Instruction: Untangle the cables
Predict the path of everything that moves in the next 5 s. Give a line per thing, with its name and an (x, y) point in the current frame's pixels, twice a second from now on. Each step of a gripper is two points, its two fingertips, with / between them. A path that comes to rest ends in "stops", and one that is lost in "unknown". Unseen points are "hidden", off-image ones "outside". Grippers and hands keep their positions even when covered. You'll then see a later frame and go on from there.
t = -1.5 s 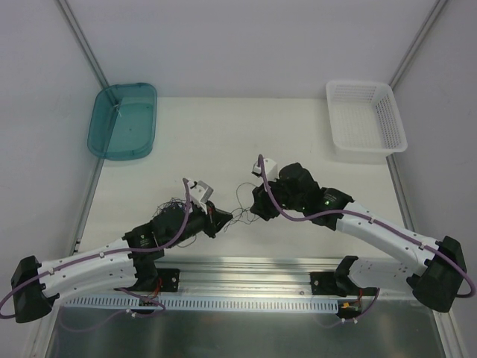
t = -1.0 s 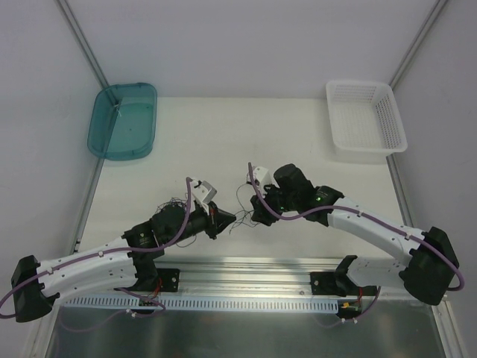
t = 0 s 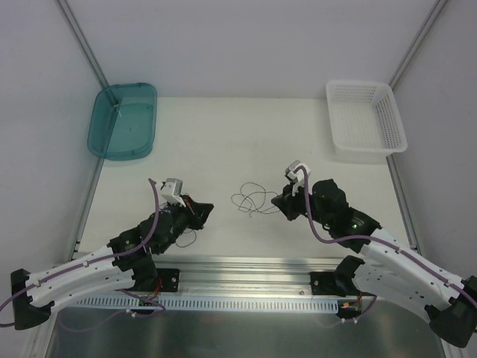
thin dark cable: (253, 200) (256, 210) (258, 220) (259, 227) (259, 229) (258, 220) (260, 209) (275, 193) (308, 141) (339, 99) (358, 112)
robot's left gripper: (212, 204)/(212, 204) (206, 206)/(213, 207) (235, 206)/(244, 231) (241, 225)/(241, 243) (246, 237)/(246, 238) (238, 216)/(238, 217) (233, 197)/(234, 198) (213, 200)/(227, 200) (190, 184)/(215, 184) (165, 190)/(193, 193) (163, 192)/(191, 195)
robot's right gripper: (272, 200)/(272, 200) (279, 207)/(279, 207) (273, 217)/(273, 217) (271, 224)/(271, 224) (271, 226)/(271, 226) (275, 225)/(275, 225) (276, 225)/(276, 225) (301, 197)/(301, 197) (331, 136)/(331, 136) (396, 58)/(396, 58) (386, 105)/(386, 105)

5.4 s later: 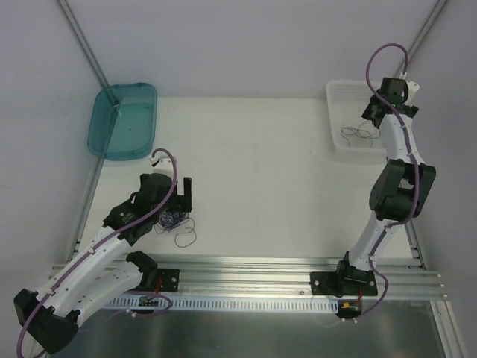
thin dark cable: (183, 230) (183, 230) (211, 222) (243, 218) (268, 222) (268, 222) (267, 216) (268, 212) stops
tangled bundle of cables: (172, 215) (172, 215) (209, 207) (248, 202) (274, 203) stops
robot's left gripper: (162, 193)/(190, 196) (157, 197)/(184, 193) (168, 217)/(192, 210) (242, 199)/(260, 211) (223, 196)/(246, 203) (221, 215)/(242, 220) (228, 215)/(248, 219) (237, 218)/(255, 218) (248, 222)/(260, 220) (251, 223)/(262, 219) (256, 220)/(266, 214)
robot's right gripper: (374, 118)/(395, 129) (307, 150)/(334, 155) (255, 227)/(277, 215) (268, 216)/(292, 207) (284, 207)/(309, 202) (269, 211)/(290, 202) (277, 201)/(277, 201) (280, 202)/(281, 202) (279, 198)/(279, 198) (279, 199)/(279, 199) (276, 202)/(276, 202)

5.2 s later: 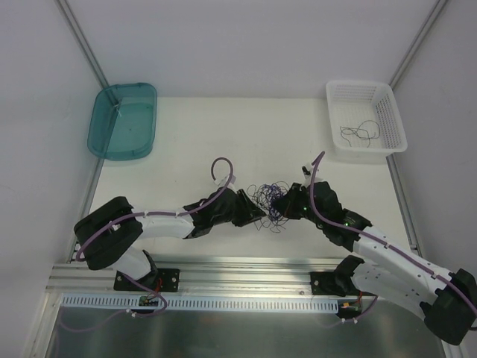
thin dark cable: (266, 211) (267, 214) (251, 214) (175, 218) (191, 218) (162, 161) (143, 113) (137, 116) (132, 130) hidden (131, 133)
tangled bundle of cables: (271, 201) (289, 205) (306, 216) (317, 216) (307, 218) (293, 220) (286, 222) (285, 223) (286, 222) stops
robot's left gripper: (261, 216)/(265, 214) (240, 210)/(241, 210) (202, 199)/(203, 199) (154, 182)/(154, 182) (153, 176)/(153, 176) (136, 123)/(137, 123) (98, 59)/(99, 59) (90, 73)/(94, 71) (102, 101)/(128, 92) (166, 131)/(190, 123) (231, 215)/(255, 221)
robot's right gripper: (274, 203)/(274, 203) (291, 205)/(293, 206) (312, 215)/(316, 216) (323, 215)/(326, 216) (314, 216)/(318, 217) (276, 219)/(297, 218) (266, 223)/(289, 218) (268, 222)/(291, 217) (271, 223)/(295, 218) (287, 216)/(313, 213) (295, 228)/(309, 227)

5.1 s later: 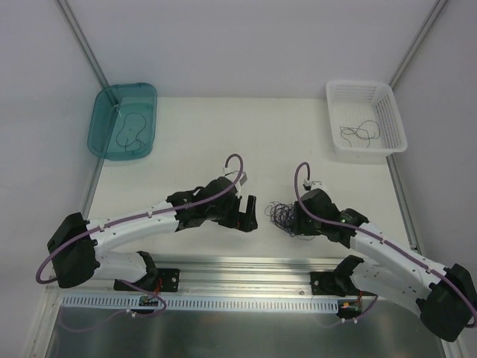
tangled bundle of cables: (287, 218) (278, 216) (270, 222) (262, 224) (262, 224) (269, 215) (277, 207) (282, 205) (286, 204) (283, 208) (282, 212)
robot's left gripper: (233, 218)/(257, 225) (235, 223)/(260, 226) (233, 205)/(254, 220) (238, 206)/(246, 222) (241, 220)/(245, 231) (242, 225)/(242, 225) (192, 180)/(192, 180) (127, 171)/(128, 170) (98, 171)/(99, 170) (131, 182)/(132, 182) (159, 190)/(181, 191)
robot's right gripper: (294, 227)/(306, 227) (284, 223)/(284, 223) (275, 227)/(275, 227) (271, 226)/(271, 226) (272, 227)/(272, 227) (274, 225)/(274, 225) (306, 212)/(306, 212) (322, 214)/(322, 214) (335, 213)/(335, 213) (319, 214)/(325, 216) (296, 209)/(320, 208)

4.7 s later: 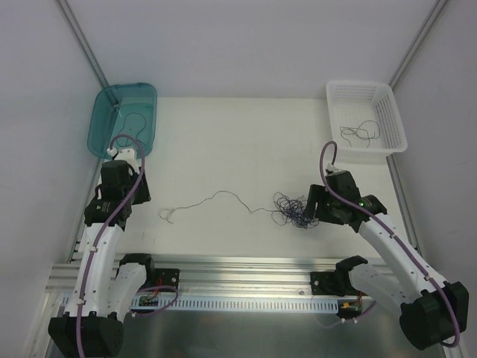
tangled bundle of cables: (282, 210) (282, 213) (282, 213) (281, 213) (277, 213) (264, 205) (246, 195) (237, 195) (236, 199) (236, 199) (250, 196)
robot's left gripper: (137, 190)/(147, 189) (187, 191)/(208, 200) (245, 196)/(258, 214) (261, 207)/(266, 215) (261, 213)/(261, 214) (234, 194)/(234, 195) (168, 171)/(169, 171) (176, 176)/(176, 176) (194, 196)/(194, 196) (189, 192)/(189, 192) (175, 189)/(175, 189)
robot's right gripper: (305, 214)/(324, 217) (295, 210)/(319, 208) (295, 212)/(320, 210) (291, 213)/(316, 212) (286, 215)/(309, 216) (304, 211)/(304, 211) (323, 207)/(323, 207) (313, 204)/(317, 205) (265, 187)/(286, 185) (236, 190)/(255, 191) (254, 193)/(254, 194)

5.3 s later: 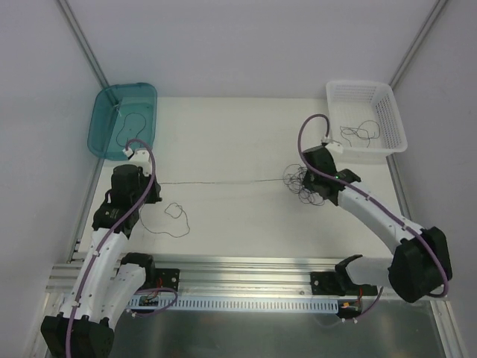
tangled bundle of cables: (277, 189) (279, 198) (270, 207) (269, 210) (265, 210) (266, 208) (270, 202) (268, 196) (267, 203) (265, 211) (265, 215)
robot's left gripper: (159, 186)/(159, 186) (153, 188)/(154, 188) (161, 190)/(170, 190) (187, 192)/(206, 196) (240, 203)/(256, 206) (254, 207)/(254, 207) (210, 179)/(211, 179) (171, 169)/(171, 169) (157, 169)/(157, 169) (168, 188)/(168, 188) (168, 189)/(169, 189)
robot's right gripper: (309, 181)/(309, 181) (326, 182)/(326, 182) (302, 199)/(302, 199) (288, 202)/(288, 202) (283, 201)/(283, 201) (285, 198)/(285, 198) (302, 193)/(302, 193) (313, 191)/(313, 191) (324, 195)/(324, 195) (301, 201)/(318, 201) (287, 208)/(302, 206)

